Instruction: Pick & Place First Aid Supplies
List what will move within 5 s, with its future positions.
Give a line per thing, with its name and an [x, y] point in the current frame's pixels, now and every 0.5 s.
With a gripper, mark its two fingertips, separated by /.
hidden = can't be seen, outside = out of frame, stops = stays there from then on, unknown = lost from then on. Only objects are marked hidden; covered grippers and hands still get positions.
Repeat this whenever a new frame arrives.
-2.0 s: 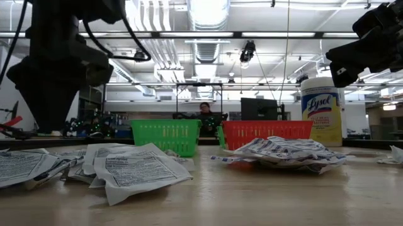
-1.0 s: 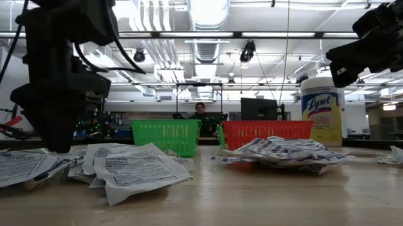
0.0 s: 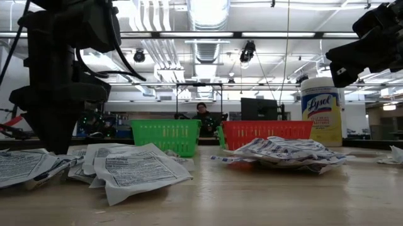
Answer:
small white wipe packet: [64, 152] [64, 142] [65, 131] [92, 105] [147, 95] [170, 94] [158, 102] [165, 102] [180, 112] hidden hidden
robot's left gripper: [56, 155]/[61, 156] [60, 154]/[62, 154] [68, 129]/[68, 129] [95, 100]/[95, 100] [172, 83]/[172, 83] [162, 92]/[162, 92] [157, 99]/[157, 99] [165, 98]/[165, 98] [180, 108]/[180, 108] [184, 117]/[184, 117] [178, 132]/[178, 132]

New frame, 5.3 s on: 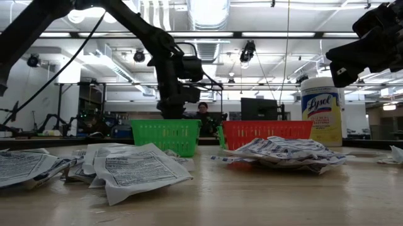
robot's left gripper: [177, 134]/[177, 134] [177, 132]/[179, 133] [172, 105]/[175, 106] [149, 81]/[153, 80] [117, 75]/[125, 70] [98, 89]/[110, 83] [91, 125]/[104, 119] [84, 148]/[97, 146] [81, 163]/[93, 163] [82, 163]/[88, 164] [86, 159]/[86, 159]

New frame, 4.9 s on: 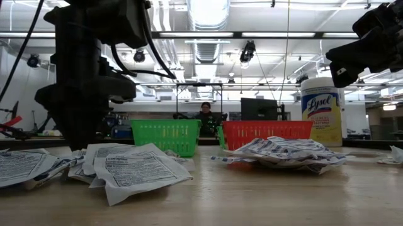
robot's left gripper: [85, 159]/[87, 159] [88, 158]/[88, 158] [83, 142]/[83, 142] [76, 100]/[76, 100] [101, 71]/[101, 71] [144, 53]/[144, 53] [169, 55]/[169, 55] [136, 69]/[136, 69] [103, 114]/[103, 114] [91, 144]/[97, 142] [94, 157]/[101, 157]

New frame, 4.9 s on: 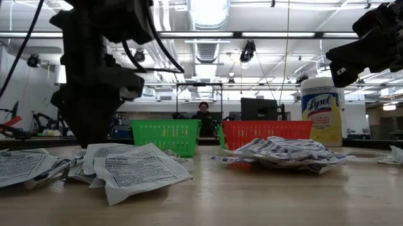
small white wipe packet: [84, 154] [84, 154] [84, 154] [84, 154] [84, 154] [84, 154] [84, 154] [84, 154] [84, 154] [85, 151] [89, 135]
robot's left gripper: [94, 153]/[101, 152] [93, 161]/[96, 161] [97, 160]/[97, 160] [79, 153]/[79, 153] [80, 151]/[80, 151] [118, 119]/[118, 118] [125, 133]/[122, 131] [118, 141]/[111, 140] [121, 152]/[114, 152] [113, 159]/[109, 160] [102, 151]/[102, 151]

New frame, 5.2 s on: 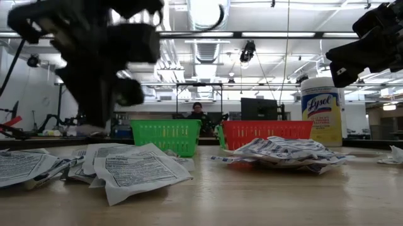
small white wipe packet: [91, 129] [121, 114] [150, 99] [175, 90] [181, 106] hidden hidden hidden hidden hidden hidden
robot's left gripper: [104, 125]/[104, 125] [203, 63]/[203, 63] [184, 80]/[184, 80] [175, 86]/[175, 86] [181, 104]/[181, 104] [186, 123]/[186, 123] [185, 128]/[185, 128] [185, 128]/[186, 128] [181, 128]/[183, 129] [181, 111]/[182, 111] [170, 88]/[173, 85]

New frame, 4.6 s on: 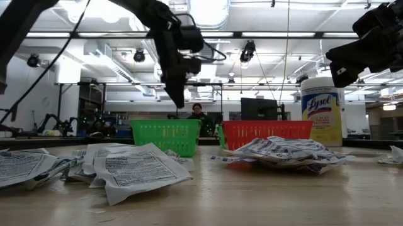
large white printed packet: [18, 168] [18, 168] [18, 168] [18, 168] [18, 168] [18, 168] [18, 168] [19, 164] [21, 160] [18, 163] [18, 164]
robot's left gripper: [180, 105]/[181, 105] [166, 85]/[170, 82] [148, 69]/[156, 62] [126, 62]/[137, 52] [75, 107]/[88, 94] [36, 125]/[35, 114] [42, 129]/[17, 121] [49, 153]/[28, 153] [66, 161]/[51, 166] [81, 139]/[71, 142] [61, 141]/[59, 138]

